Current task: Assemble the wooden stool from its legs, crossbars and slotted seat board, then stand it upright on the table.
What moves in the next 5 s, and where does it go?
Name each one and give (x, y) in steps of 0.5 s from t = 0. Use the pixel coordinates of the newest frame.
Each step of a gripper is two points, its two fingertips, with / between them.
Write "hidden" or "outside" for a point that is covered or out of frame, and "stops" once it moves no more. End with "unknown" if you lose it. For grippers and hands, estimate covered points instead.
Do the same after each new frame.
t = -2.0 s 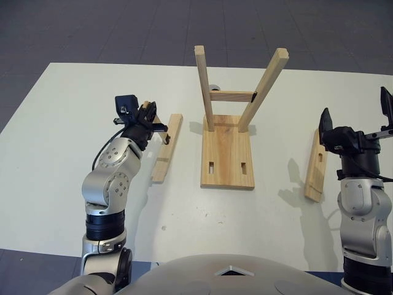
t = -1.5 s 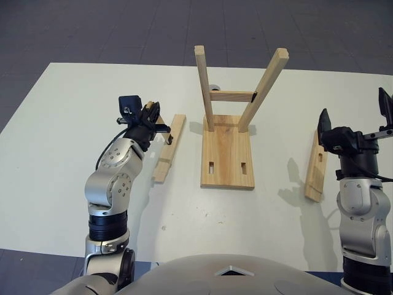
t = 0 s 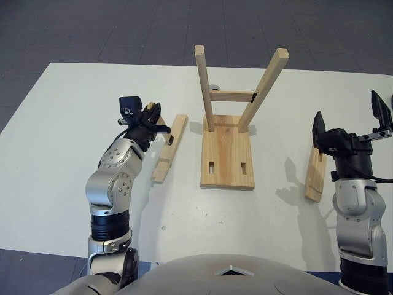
short wooden crossbar: (160, 124) (162, 124) (162, 125) (159, 126) (156, 124) (155, 124) (154, 125) stops
slotted wooden stool leg: (170, 149) (170, 148) (169, 148) (165, 148) (160, 147) stops
left gripper: (147, 105)/(160, 103) (151, 106)/(163, 104) (154, 109)/(165, 108) (152, 110)/(162, 110) (149, 108)/(160, 108) (148, 109)/(159, 109) (147, 110)/(158, 109) (142, 107)/(153, 107) (123, 64)/(142, 63) (113, 19)/(136, 16) (141, 53)/(147, 53)
right gripper: (319, 111)/(373, 90) (319, 110)/(373, 89) (320, 109)/(375, 88) (323, 106)/(379, 85) (324, 104)/(382, 83) (324, 103)/(382, 81) (324, 101)/(382, 79) (323, 101)/(380, 79) (321, 103)/(377, 82) (321, 106)/(376, 85) (321, 106)/(376, 86)

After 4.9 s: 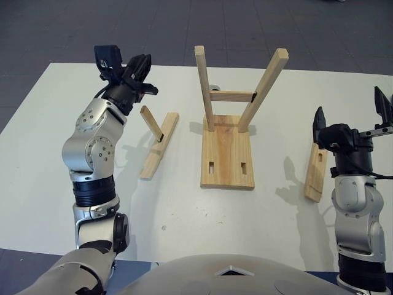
left gripper: (143, 55)/(150, 55) (132, 47)/(138, 45) (144, 75)/(151, 74) (145, 68)/(151, 66) (138, 37)/(145, 35) (146, 54)/(152, 52) (149, 59)/(155, 58) (146, 47)/(152, 45) (148, 59)/(154, 57) (143, 44)/(149, 42) (145, 49)/(151, 48)

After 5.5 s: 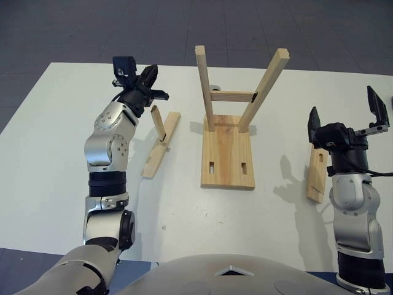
short wooden crossbar: (158, 122) (154, 122) (155, 122) (155, 122) (154, 122) (154, 121) (155, 121) (157, 121) (153, 114) (148, 98) (189, 68)
slotted wooden stool leg: (161, 144) (161, 144) (161, 144) (161, 144) (162, 144) (161, 144) (161, 144) (161, 144) (161, 136) (161, 118) (213, 88)
left gripper: (151, 66)/(157, 65) (149, 57)/(155, 56) (147, 51)/(152, 50) (144, 50)/(149, 49) (142, 64)/(147, 62) (130, 39)/(139, 36) (123, 98)/(140, 98) (141, 145)/(163, 150) (148, 144)/(165, 148) (149, 128)/(164, 132) (186, 101)/(200, 113)
right gripper: (314, 106)/(368, 86) (315, 106)/(369, 86) (315, 107)/(368, 86) (313, 108)/(366, 87) (310, 109)/(363, 88) (307, 112)/(358, 92) (317, 126)/(368, 109) (322, 129)/(375, 114) (321, 125)/(374, 109) (317, 117)/(373, 101) (314, 72)/(357, 62)

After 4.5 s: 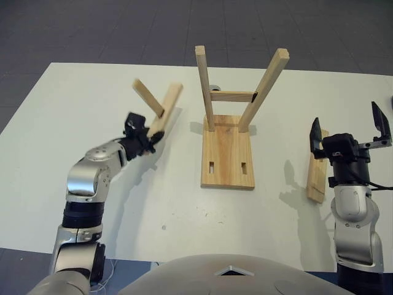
short wooden crossbar: (148, 98) (189, 68) (229, 38) (253, 24) (254, 38) (260, 70) (258, 131) (254, 138) (257, 140) (262, 140) (276, 138)
slotted wooden stool leg: (161, 118) (213, 88) (264, 58) (295, 42) (297, 52) (301, 79) (294, 137) (291, 139) (297, 138) (302, 134) (313, 128)
wooden stool seat with two legs and crossbar: (235, 122) (235, 122) (235, 122) (235, 122) (235, 122) (235, 122) (234, 122) (235, 121) (244, 120) (250, 118) (252, 116)
left gripper: (149, 128)/(164, 132) (186, 101)/(200, 113) (222, 74)/(237, 95) (242, 60)/(256, 86) (230, 59)/(246, 84) (195, 38)/(220, 58) (128, 0)/(171, 0) (141, 2)/(183, 2) (158, 11)/(199, 14) (171, 20)/(209, 25) (174, 32)/(211, 38)
right gripper: (317, 117)/(373, 101) (314, 72)/(357, 62) (311, 27)/(341, 23) (319, 0)/(338, 1) (334, 8)/(349, 13) (331, 42)/(345, 49) (315, 110)/(329, 115) (308, 113)/(323, 119) (308, 115)/(325, 120) (320, 102)/(335, 107) (362, 51)/(370, 55)

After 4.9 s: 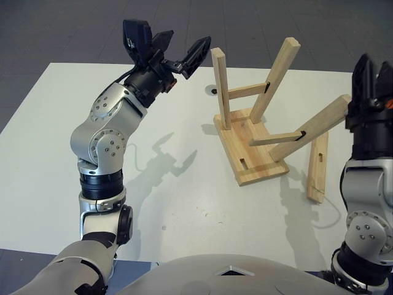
short wooden crossbar: (276, 138) (276, 138) (276, 138) (277, 139) (276, 140) (267, 136) (239, 128) (217, 121) stops
slotted wooden stool leg: (313, 128) (314, 128) (314, 128) (314, 128) (315, 131) (307, 134) (272, 136) (244, 137) stops
left gripper: (173, 31)/(211, 37) (176, 37)/(212, 41) (174, 40)/(210, 44) (175, 40)/(211, 44) (175, 40)/(211, 45) (177, 44)/(212, 48) (169, 41)/(204, 45) (161, 38)/(196, 41) (153, 33)/(188, 36) stops
right gripper: (365, 54)/(373, 59) (351, 37)/(360, 41) (345, 40)/(353, 43) (360, 22)/(368, 25) (354, 46)/(362, 49) (375, 45)/(381, 47) (312, 92)/(319, 93) (270, 130)/(280, 131) (317, 138)/(333, 141) (315, 154)/(333, 156) (314, 170)/(332, 172)

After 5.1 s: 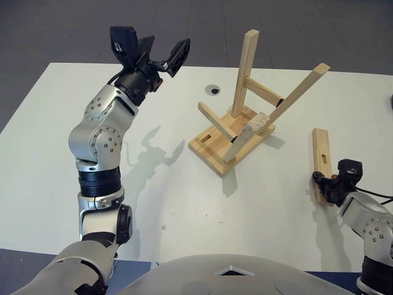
slotted wooden stool leg: (323, 167) (318, 92) (304, 33) (258, 56) (255, 57) (240, 57) (183, 48) (186, 80) (193, 91) (194, 94) (195, 95)
left gripper: (154, 36)/(189, 39) (182, 17)/(218, 18) (212, 0)/(247, 0) (239, 0)/(265, 1) (242, 0)/(263, 3) (229, 7)/(245, 9) (173, 10)/(187, 11) (179, 51)/(193, 53) (187, 61)/(200, 65) stops
right gripper: (314, 173)/(332, 175) (306, 105)/(333, 100) (291, 54)/(324, 43) (254, 92)/(279, 79) (251, 96)/(276, 82) (250, 98)/(274, 81) (248, 97)/(285, 74) (234, 120)/(268, 101) (231, 129)/(264, 110) (231, 132)/(265, 113) (230, 135)/(265, 114)

